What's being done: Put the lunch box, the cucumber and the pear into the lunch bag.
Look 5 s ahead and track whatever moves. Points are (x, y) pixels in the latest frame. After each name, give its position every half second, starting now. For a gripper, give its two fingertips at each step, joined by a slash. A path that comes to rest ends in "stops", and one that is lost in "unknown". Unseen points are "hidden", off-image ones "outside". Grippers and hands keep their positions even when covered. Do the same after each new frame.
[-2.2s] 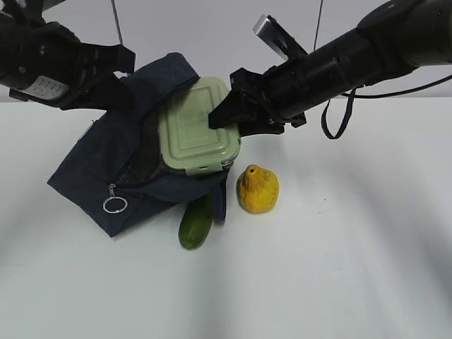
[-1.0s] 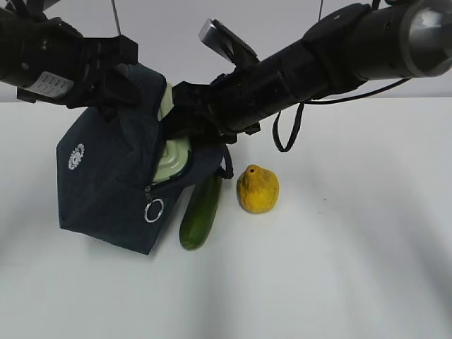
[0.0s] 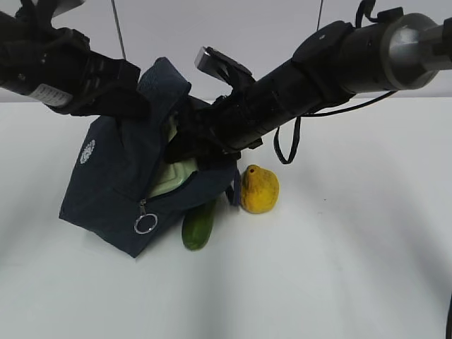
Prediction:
navy lunch bag: (141, 166) (147, 164) (151, 159) (154, 160) (156, 165) (155, 168) (149, 169) (143, 167) stops
pale green lunch box: (164, 152) (167, 153) (167, 151) (169, 154) (169, 164) (166, 170) (161, 175) (155, 175) stops
green cucumber: (202, 209) (203, 209) (204, 209) (205, 209) (218, 209) stops
robot's left gripper: (149, 114)/(149, 114) (152, 114)/(152, 114) (159, 104)/(159, 104) (159, 105)/(160, 105) (159, 106)/(159, 106) (154, 111)/(154, 111) (143, 116)/(143, 117) (125, 111)/(125, 111) (127, 114)/(127, 114) stops
robot's right gripper: (168, 155)/(188, 158) (182, 158)/(202, 158) (170, 145)/(190, 148) (177, 149)/(197, 150) (175, 161)/(198, 162) (187, 149)/(213, 147) (243, 157)/(264, 148) (257, 170)/(276, 159) (249, 173)/(272, 159) (244, 187)/(266, 175) (248, 183)/(263, 175)

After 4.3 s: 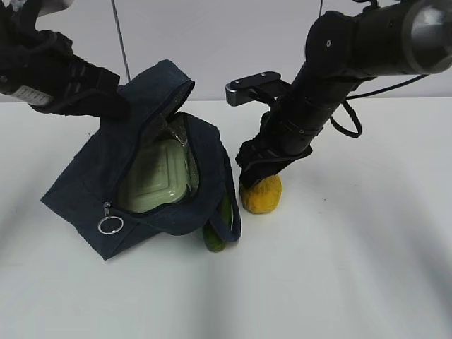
yellow pear: (260, 191) (258, 192) (256, 194) (254, 195) (254, 196) (253, 197) (253, 197) (252, 197) (253, 198) (258, 203) (263, 200)
green cucumber: (220, 208) (219, 208) (218, 208) (216, 208) (212, 208) (209, 207) stops
robot's right gripper: (245, 184)/(268, 171) (246, 186)/(264, 176) (248, 183)/(262, 175) (255, 159)/(268, 151) (246, 165)/(267, 153) (237, 191)/(257, 178) (236, 184)/(255, 172) (234, 184)/(252, 171) (234, 186)/(250, 175) (239, 185)/(251, 177) (250, 185)/(261, 177)

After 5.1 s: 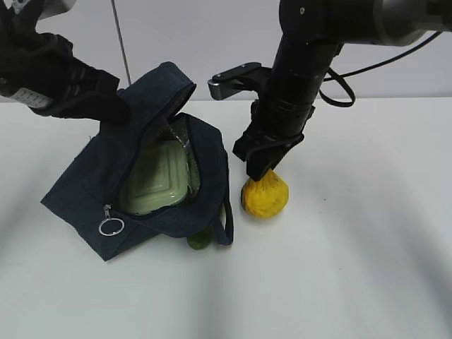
navy lunch bag: (140, 168) (140, 169) (139, 169) (140, 169) (141, 168) (142, 168) (138, 168) (118, 170) (108, 174) (101, 175) (95, 175)
pale green lunch box: (153, 177) (152, 178) (152, 179) (154, 178) (155, 178) (155, 179) (151, 179) (137, 177) (129, 178) (120, 179) (112, 180)
yellow pear: (265, 194) (237, 172) (208, 149) (178, 123) (169, 134) (161, 153) (156, 152) (139, 149) (134, 149) (130, 148) (126, 146)
robot's left gripper: (128, 118)/(128, 118) (128, 118)/(128, 118) (128, 118)/(128, 118) (128, 117)/(128, 117) (133, 114)/(133, 114) (134, 114)/(134, 114) (119, 120)/(120, 120) (91, 129)/(91, 129) (68, 144)/(68, 144) (47, 151)/(48, 151) (33, 155)/(33, 155)
robot's right gripper: (252, 176)/(263, 168) (248, 144)/(260, 137) (208, 123)/(221, 120) (178, 88)/(193, 88) (171, 104)/(185, 105) (164, 104)/(186, 106) (223, 111)/(245, 105) (245, 133)/(263, 127) (240, 154)/(258, 149) (217, 166)/(242, 162) (202, 179)/(227, 173)

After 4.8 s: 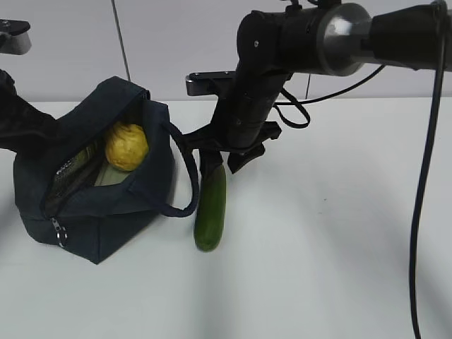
green cucumber: (211, 206) (213, 206) (214, 206) (228, 207) (248, 208) (253, 208) (260, 182) (239, 144) (187, 139) (135, 133) (118, 136)
robot's left gripper: (39, 152)/(39, 152) (32, 156)/(32, 156) (31, 156)/(32, 156) (31, 156)/(32, 156) (33, 157)/(33, 157) (33, 157)/(33, 157) (34, 156)/(34, 156) (41, 154)/(41, 154) (58, 142)/(58, 142) (62, 134)/(63, 134) (62, 128)/(62, 128)
robot's right gripper: (203, 175)/(228, 170) (203, 186)/(228, 180) (197, 189)/(225, 183) (211, 194)/(239, 185) (225, 204)/(253, 193) (230, 207)/(251, 199) (237, 180)/(258, 170) (227, 113)/(251, 106) (142, 80)/(170, 85) (99, 98)/(124, 109) (95, 124)/(122, 133)

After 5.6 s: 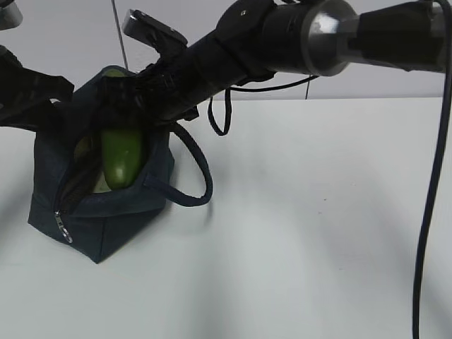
navy lunch bag: (100, 168) (99, 168) (99, 168) (99, 168) (99, 168) (99, 168) (99, 168) (100, 168) (107, 167) (143, 169) (186, 165)
pale green lunch box: (106, 184) hidden hidden hidden hidden hidden hidden hidden hidden (162, 186) (185, 183)
yellow pear: hidden (124, 142) (124, 142) (124, 142) (124, 142) (124, 142) (124, 142) (124, 142) (129, 142) (159, 146) (190, 145)
green cucumber: (121, 131) (116, 162) (114, 168) (113, 169) (112, 170) (111, 171) (111, 173) (109, 180) (119, 176) (160, 169) (201, 154)
robot's left gripper: (62, 128)/(62, 128) (61, 129)/(61, 129) (61, 129)/(61, 129) (61, 129)/(61, 129) (61, 129)/(61, 129) (61, 129)/(61, 129) (61, 129)/(61, 129) (61, 129)/(61, 129) (62, 129)/(62, 129) (99, 130)/(99, 130) (149, 128)/(149, 128)
robot's right gripper: (97, 122)/(127, 128) (98, 105)/(130, 111) (133, 110)/(157, 108) (154, 123)/(173, 120) (148, 141)/(167, 139) (138, 117)/(157, 116) (145, 133)/(164, 131) (152, 150)/(162, 149) (171, 141)/(172, 141) (213, 134)/(213, 134) (256, 104)/(257, 104)

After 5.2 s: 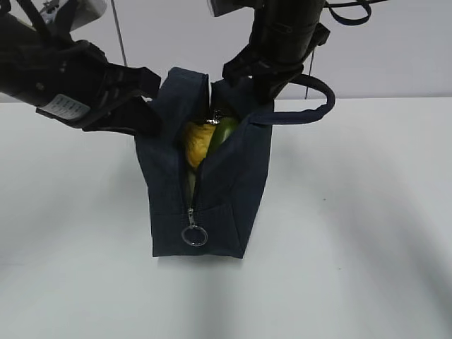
navy lunch bag: (205, 162) (209, 170) (212, 178) (213, 180) stops
yellow pear: (202, 144) (210, 145) (217, 145) stops
green cucumber: (218, 145) (217, 155) (216, 166) (216, 168) stops
robot's left gripper: (161, 129)/(161, 129) (179, 145)/(179, 145) (174, 148)/(183, 147) (132, 127)/(159, 131) (93, 143)/(120, 153) (87, 167)/(111, 177) (92, 194)/(115, 204) (97, 187)/(120, 196) (102, 164)/(125, 171) (110, 146)/(131, 152) (128, 161)/(144, 170)
robot's right gripper: (265, 100)/(265, 100) (274, 113)/(274, 113) (258, 119)/(276, 111) (258, 92)/(282, 82) (250, 40)/(276, 35) (280, 31)/(307, 24) (334, 146)/(356, 132) (347, 178)/(370, 163) (370, 231)/(393, 210) (348, 276)/(371, 259) (331, 254)/(355, 242)

